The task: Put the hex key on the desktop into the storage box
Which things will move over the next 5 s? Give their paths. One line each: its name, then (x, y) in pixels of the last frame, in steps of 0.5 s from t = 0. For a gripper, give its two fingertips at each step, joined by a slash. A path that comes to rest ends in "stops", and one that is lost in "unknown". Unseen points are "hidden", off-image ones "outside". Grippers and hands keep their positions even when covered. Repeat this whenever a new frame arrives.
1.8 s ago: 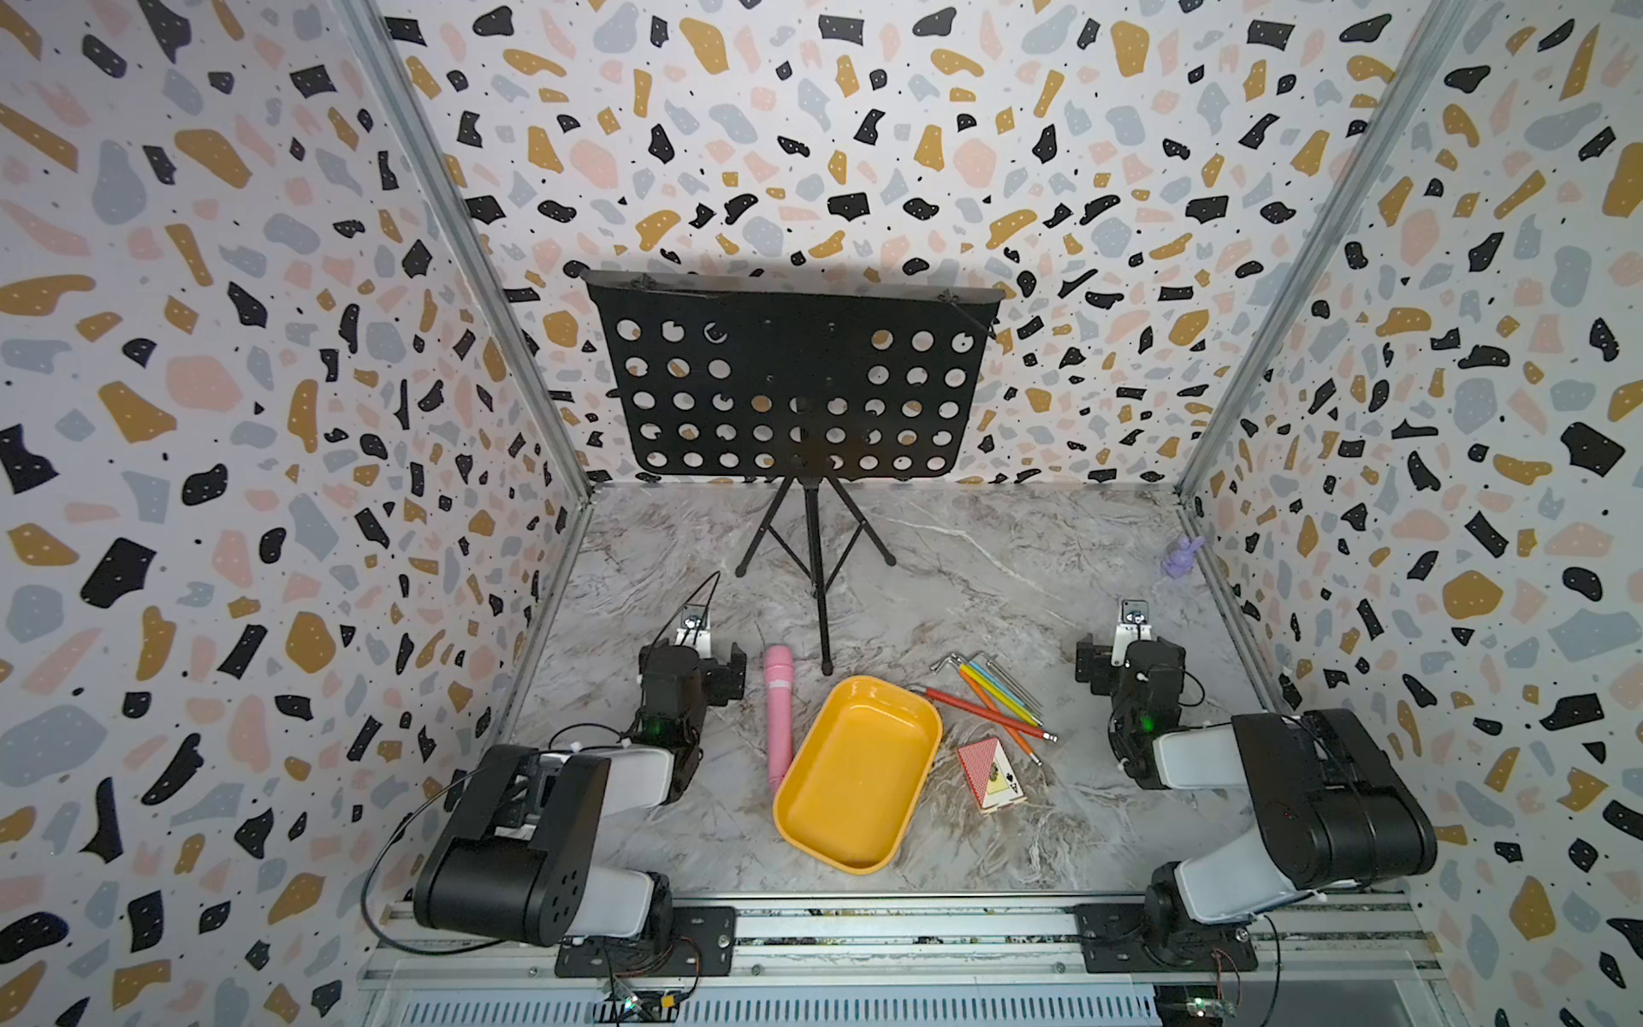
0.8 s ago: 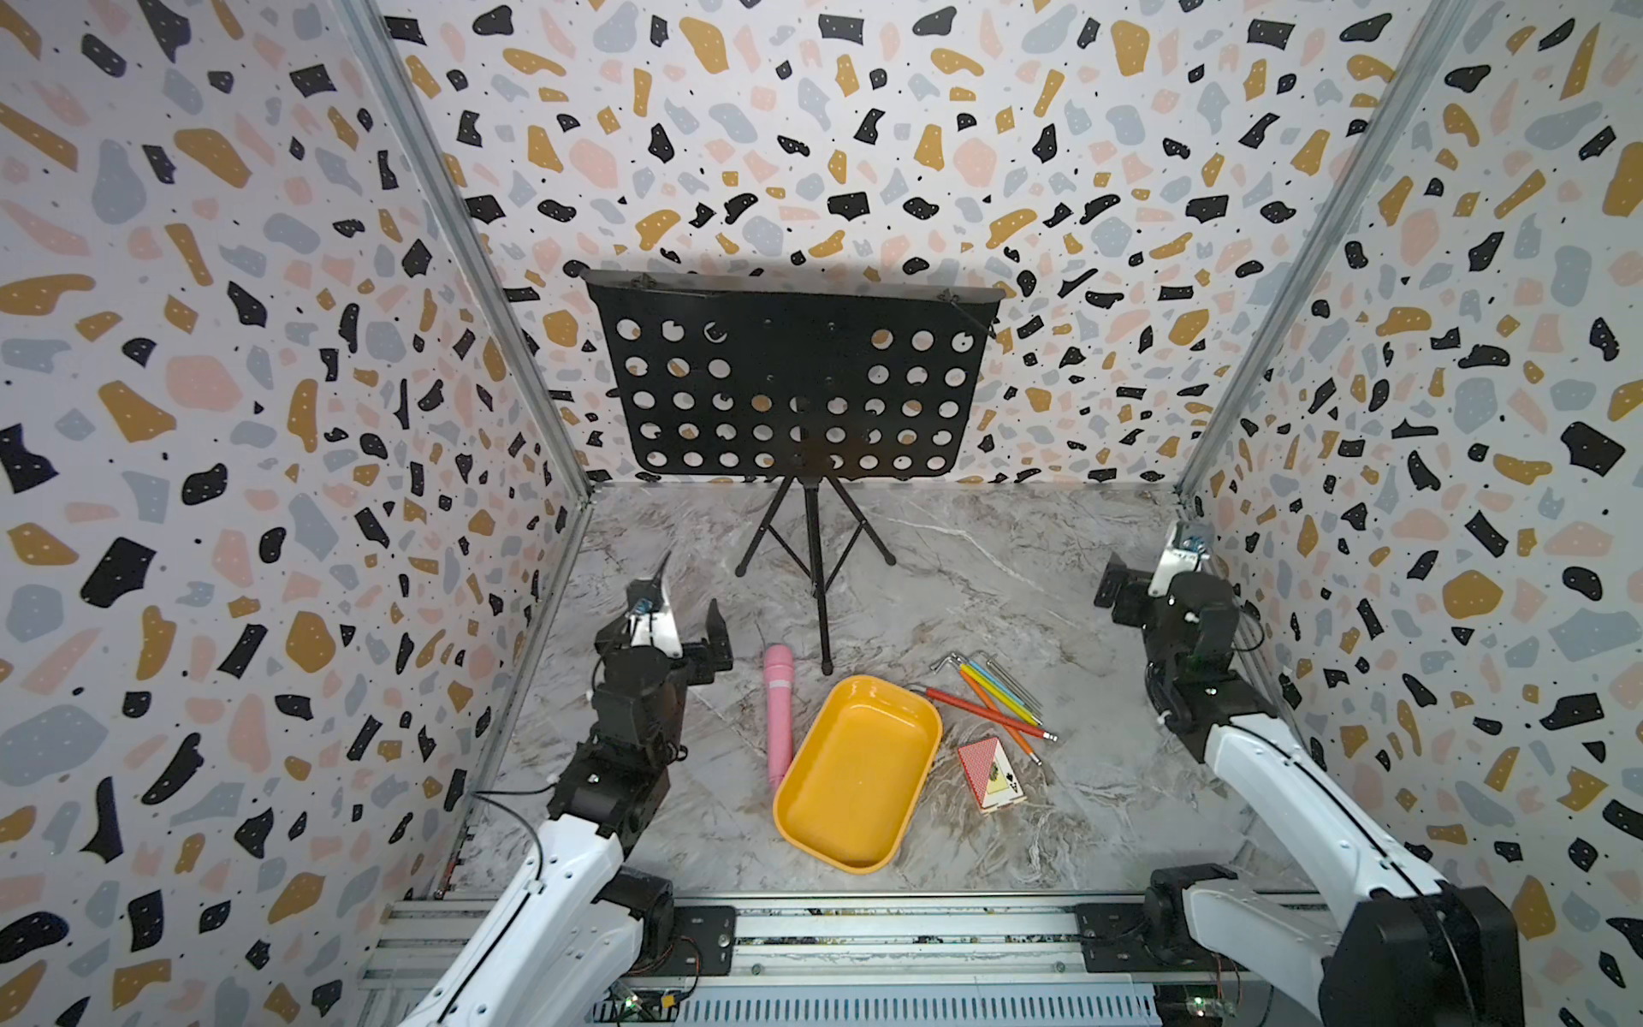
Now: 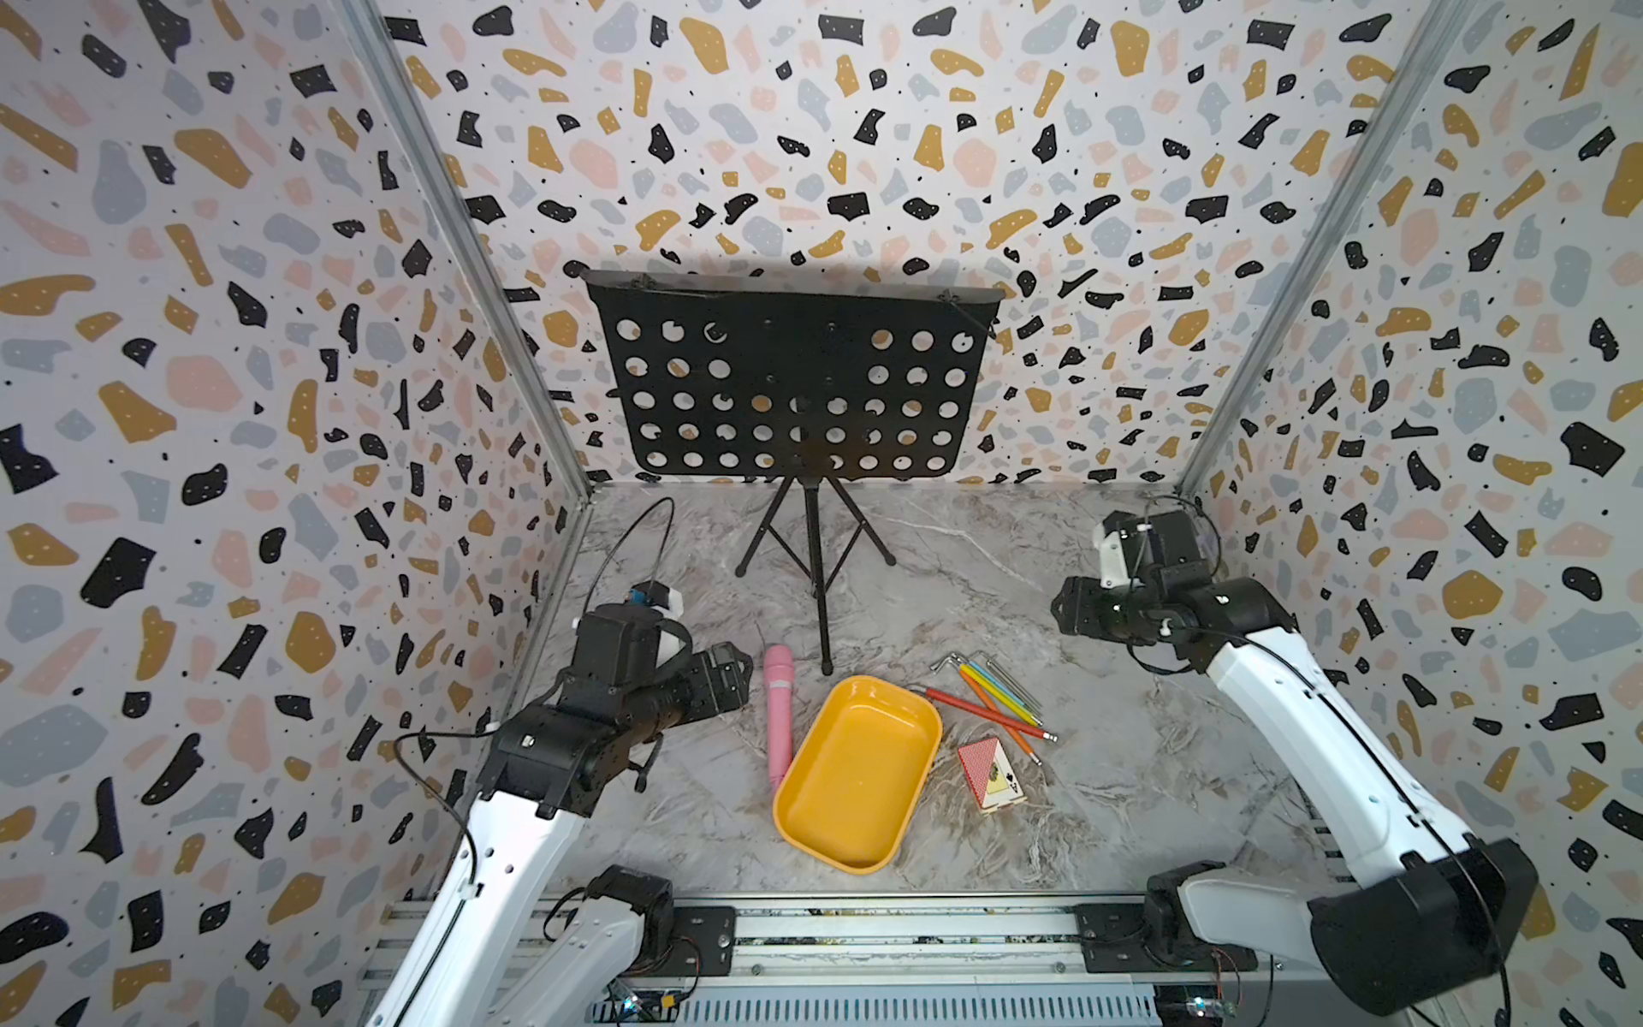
red hex key: (986, 711) (986, 711) (986, 711) (986, 711) (986, 712) (989, 707) (985, 683) (916, 715) (870, 754) (871, 767) (875, 780)
robot's left gripper: (690, 679)/(751, 663) (681, 692)/(745, 692) (695, 697)/(756, 703) (702, 694)/(762, 701) (704, 692)/(764, 700) (704, 692)/(764, 700) (704, 693)/(763, 701) (708, 695)/(762, 705) (714, 729)/(759, 751) (722, 766)/(762, 793) (721, 764)/(762, 788)
robot's right gripper: (1051, 608)/(1088, 614) (987, 686)/(1016, 677) (971, 708)/(992, 696) (969, 719)/(989, 705) (971, 715)/(984, 705) (975, 706)/(981, 702) (978, 669)/(986, 665) (897, 702)/(905, 703) (863, 746)/(871, 749) (865, 753)/(873, 755) (867, 765)/(875, 766)

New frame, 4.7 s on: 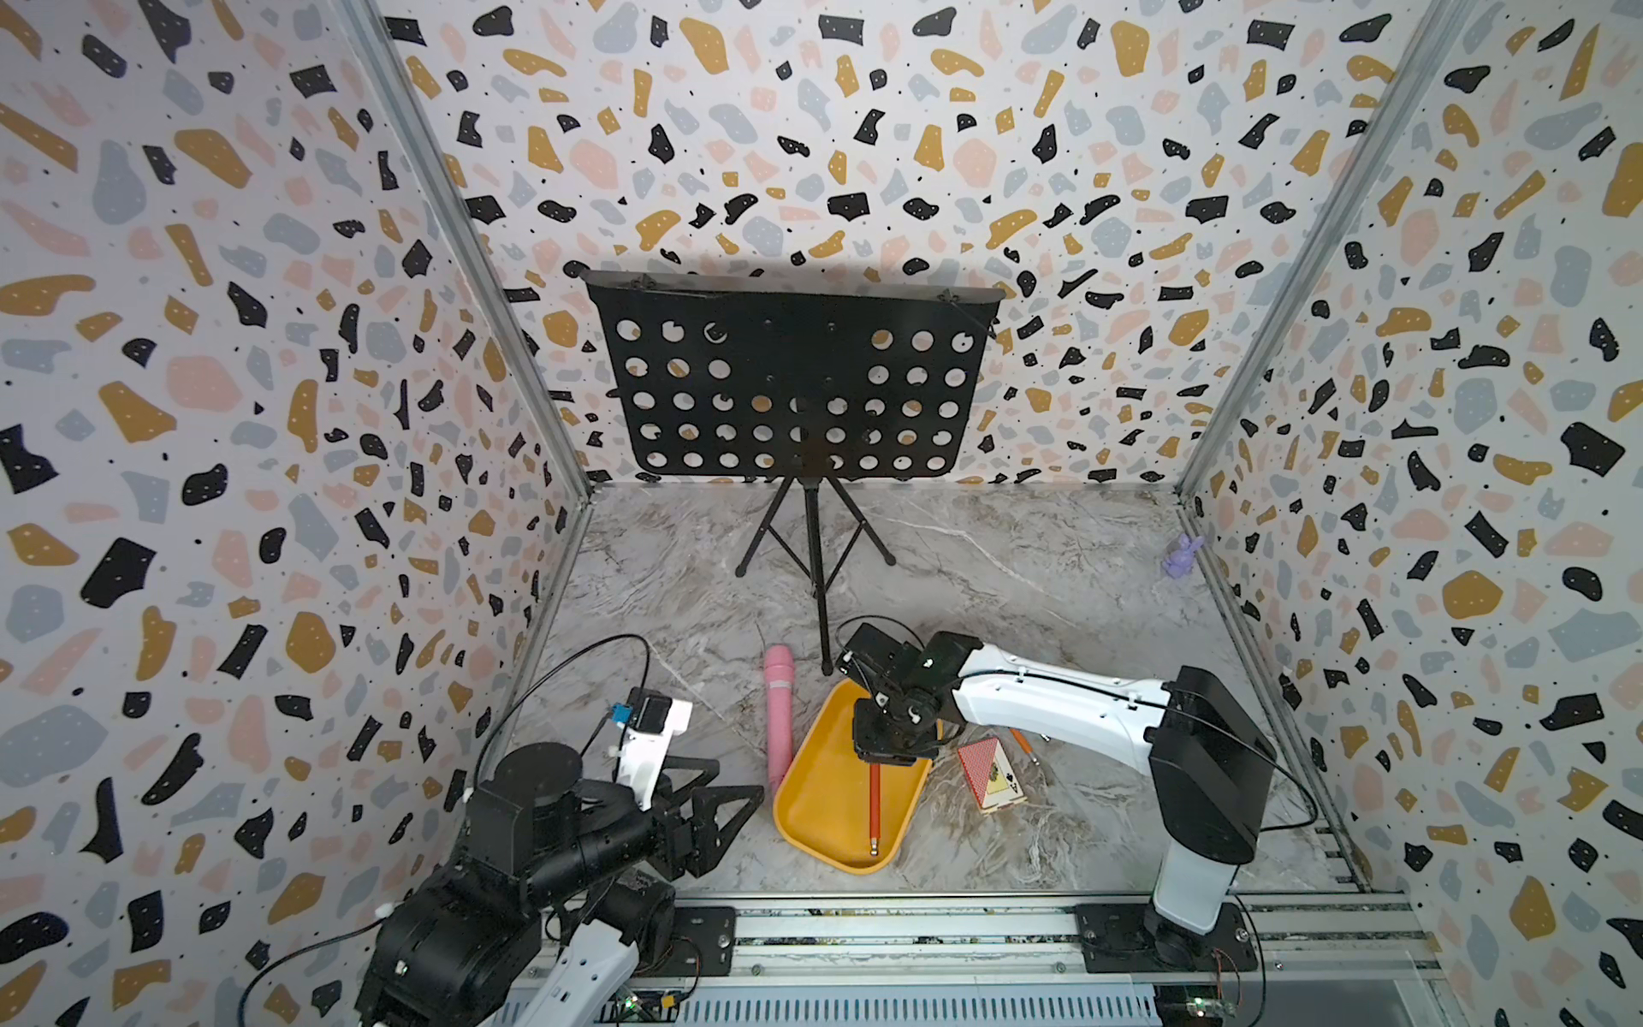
yellow storage box: (857, 773) (857, 778) (873, 757) (878, 748) stops
robot's right gripper: (868, 757)/(876, 758) (868, 770)/(876, 771) (882, 761)/(890, 762) (888, 747)/(896, 746) (878, 727)/(909, 722) (975, 686)/(1002, 679) (993, 716)/(1014, 707) (985, 708)/(1002, 701) (986, 708)/(993, 706) (978, 698)/(983, 697) (978, 683)/(983, 683)

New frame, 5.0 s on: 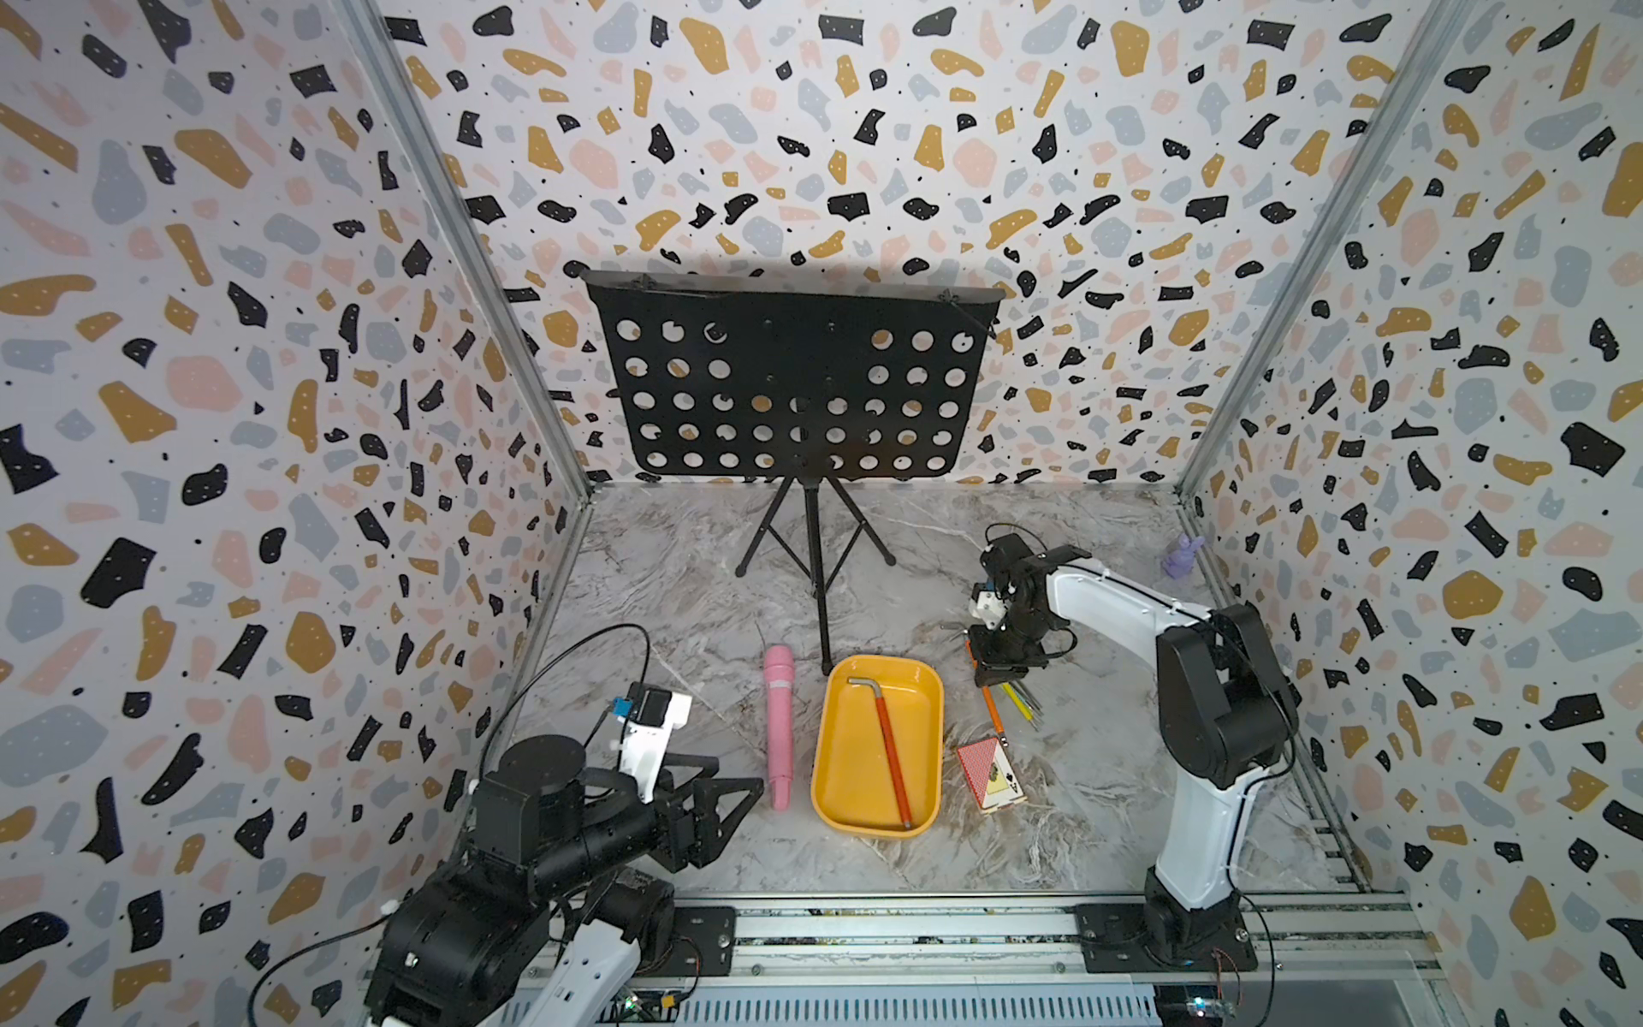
orange hex key: (986, 691) (969, 686) (973, 686) (970, 687) (961, 673) (916, 706) (885, 744) (880, 760) stops
robot's right gripper: (977, 683)/(982, 683) (965, 661)/(969, 663) (978, 663)/(983, 665) (960, 681)/(965, 683) (963, 658)/(967, 659) (905, 701)/(911, 701) (880, 743)/(885, 744) (875, 755)/(881, 755) (871, 742)/(888, 744) (950, 665)/(963, 667) (1009, 668)/(1028, 671)

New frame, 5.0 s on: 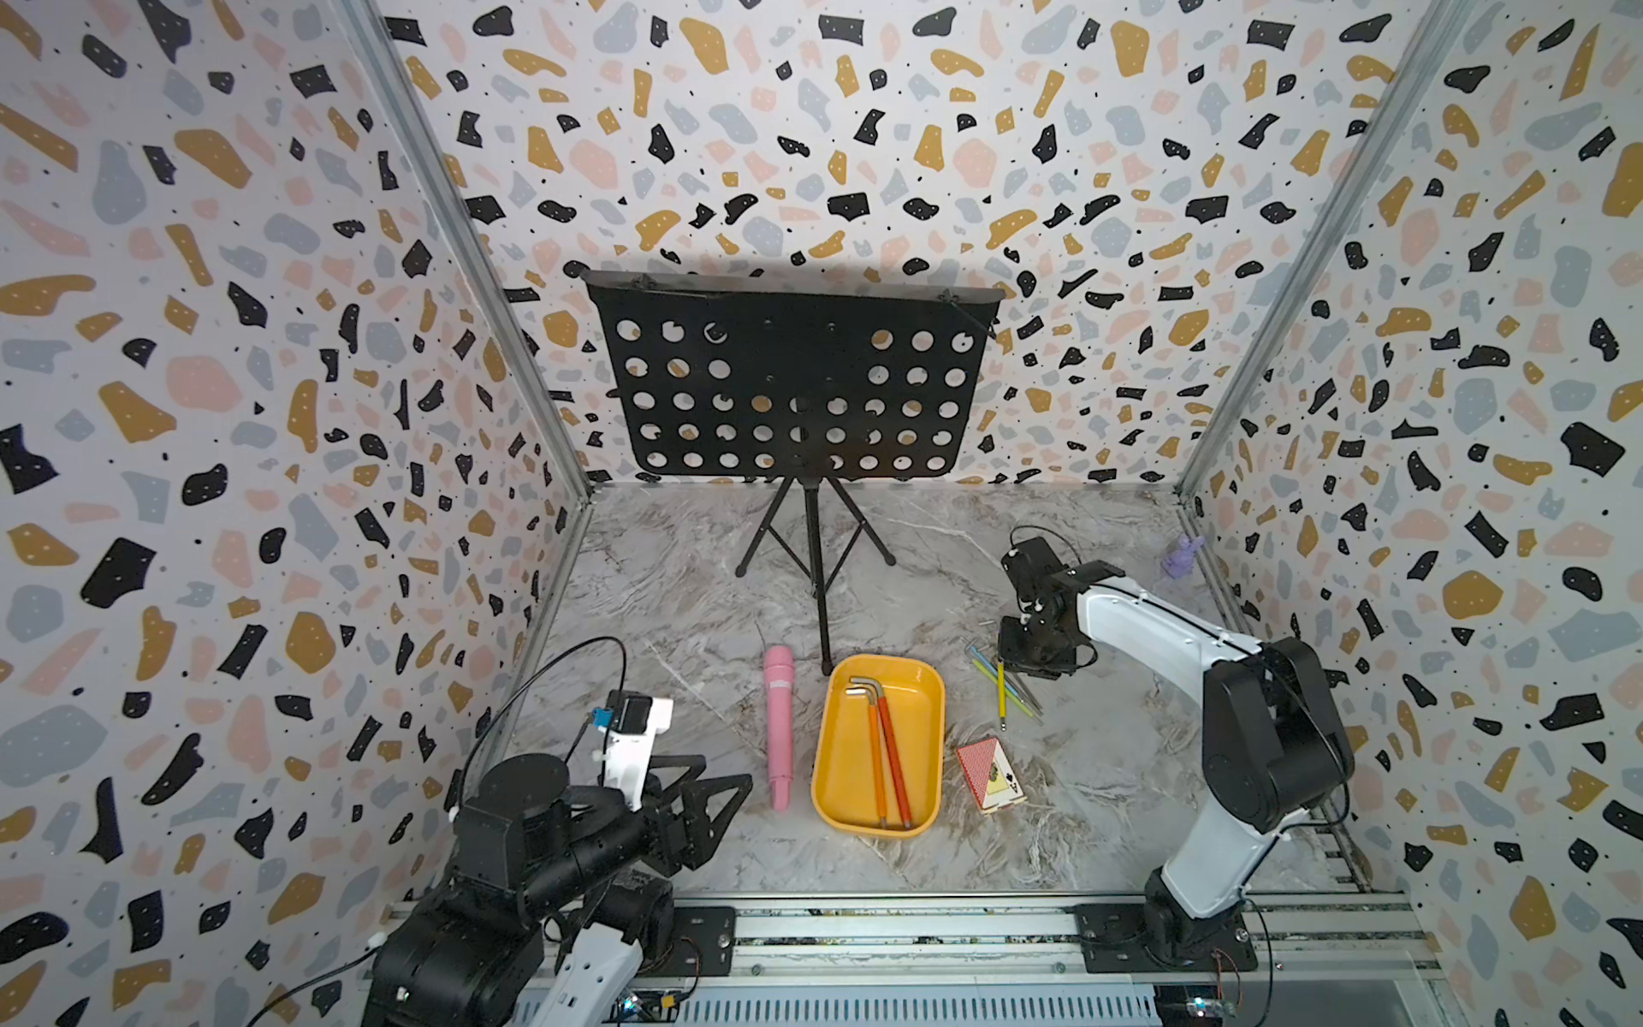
yellow hex key: (1001, 683) (1001, 683) (1001, 683) (999, 683) (1000, 658) (946, 651) (916, 715) (906, 744) stops
robot's right gripper: (1009, 668)/(1028, 671) (996, 665)/(1013, 668) (995, 670)/(1008, 672) (997, 670)/(1003, 672) (1003, 654)/(1008, 655) (942, 655)/(947, 655) (898, 725)/(903, 725) (902, 743)/(907, 743) (896, 740)/(908, 739) (905, 697)/(918, 695) (974, 647)/(985, 647)

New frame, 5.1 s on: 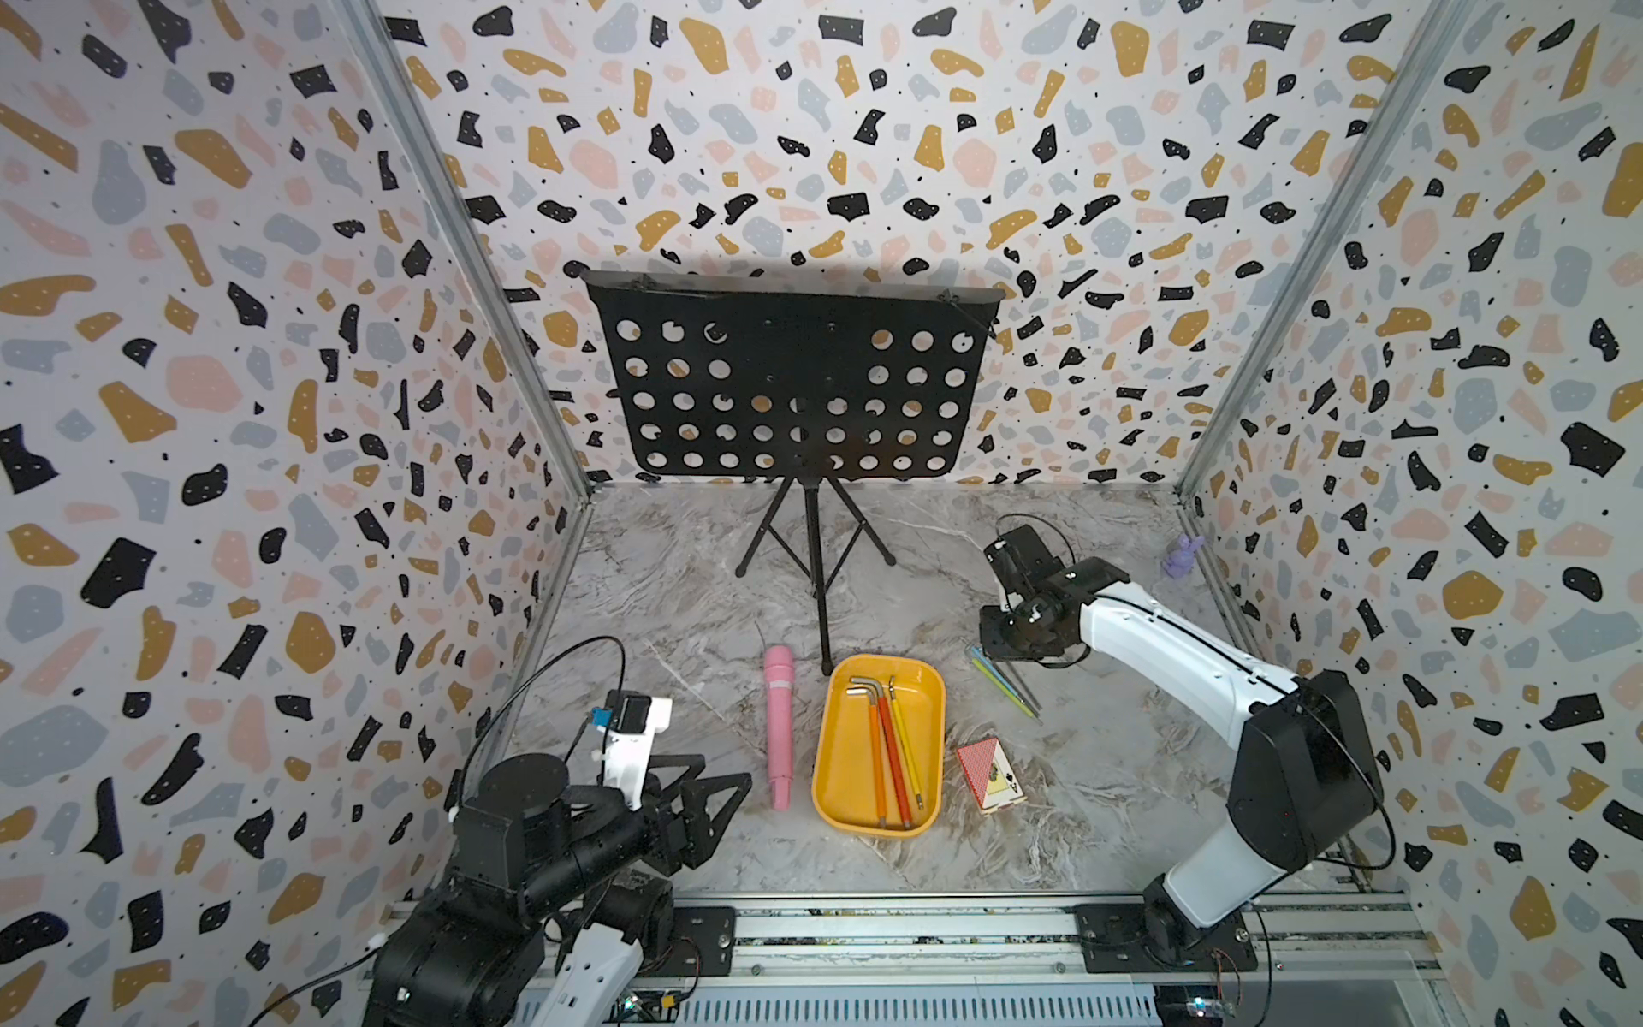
green hex key: (1004, 688) (1004, 688) (1004, 688) (1004, 688) (1004, 688) (999, 693) (993, 700) (985, 689) (938, 677) (898, 720) (878, 751)
robot's right gripper: (991, 648)/(1002, 648) (995, 673)/(1005, 672) (987, 672)/(998, 671) (986, 678)/(998, 676) (985, 680)/(995, 679) (981, 688)/(992, 686) (983, 689)/(987, 688) (980, 668)/(983, 667) (936, 658)/(940, 658) (889, 711)/(892, 711) (870, 740)/(873, 740)

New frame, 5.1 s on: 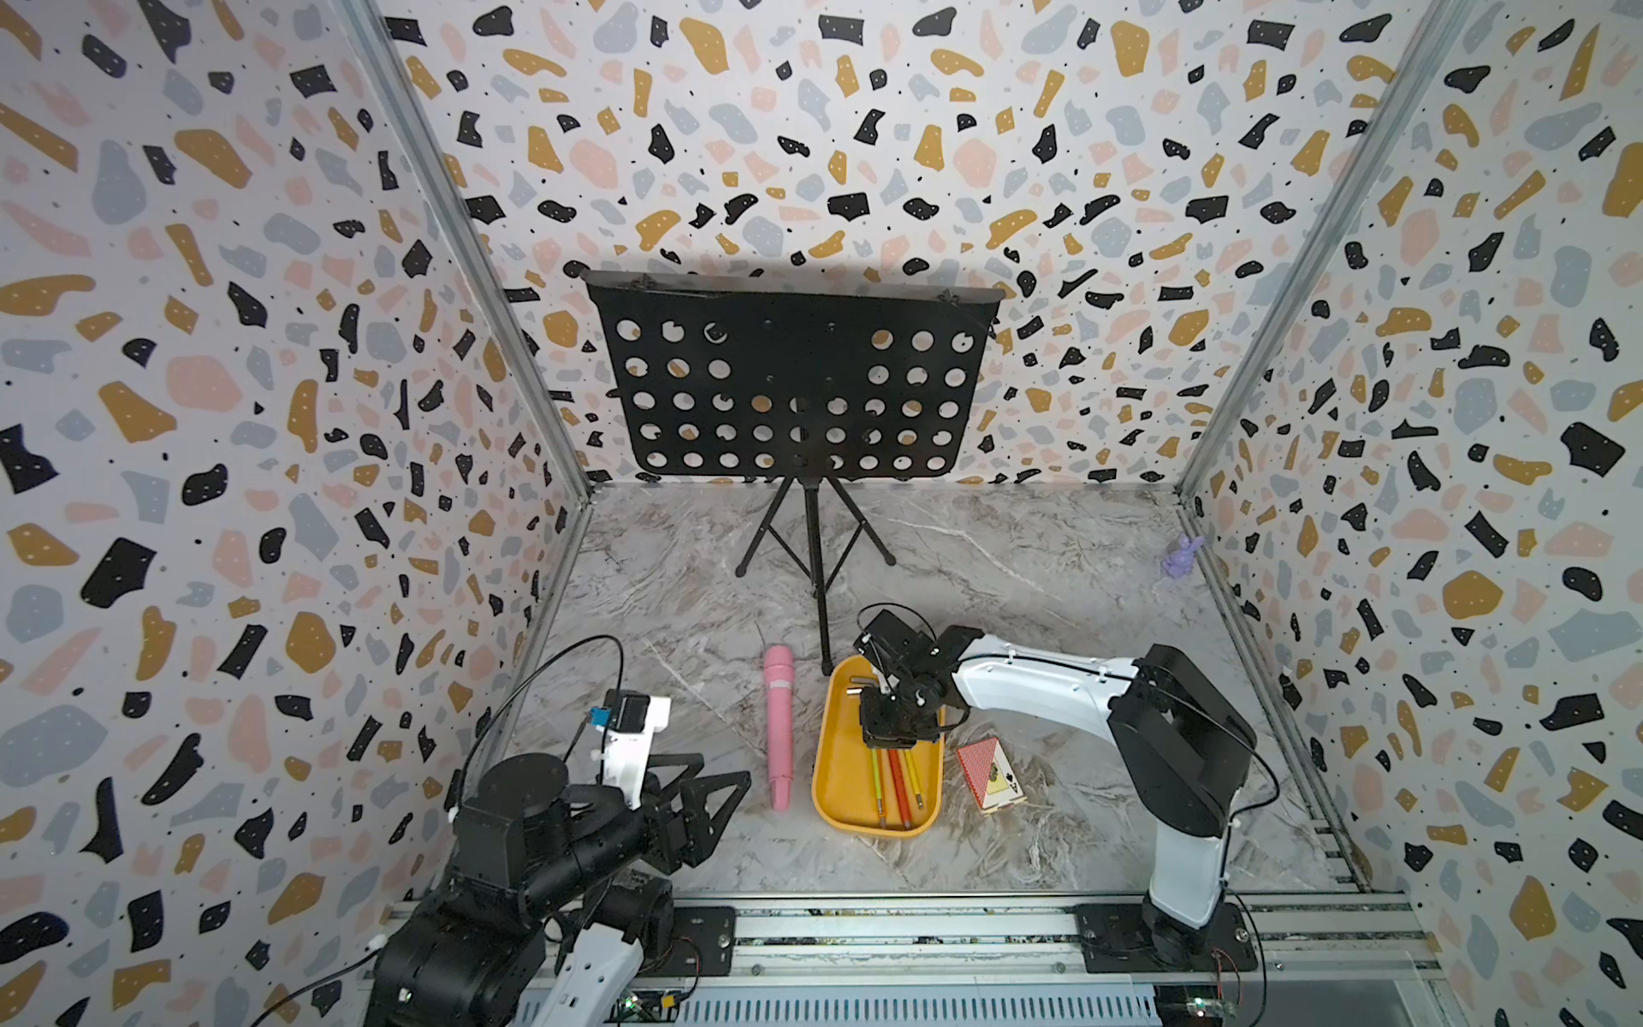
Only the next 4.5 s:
robot's right gripper: (870, 743)/(873, 743) (863, 746)/(873, 747) (872, 718)/(884, 718) (920, 668)/(933, 666) (988, 666)/(1000, 665) (995, 688)/(1008, 687) (995, 687)/(1008, 685) (996, 688)/(1009, 685) (989, 681)/(998, 679) (989, 678)/(992, 678)

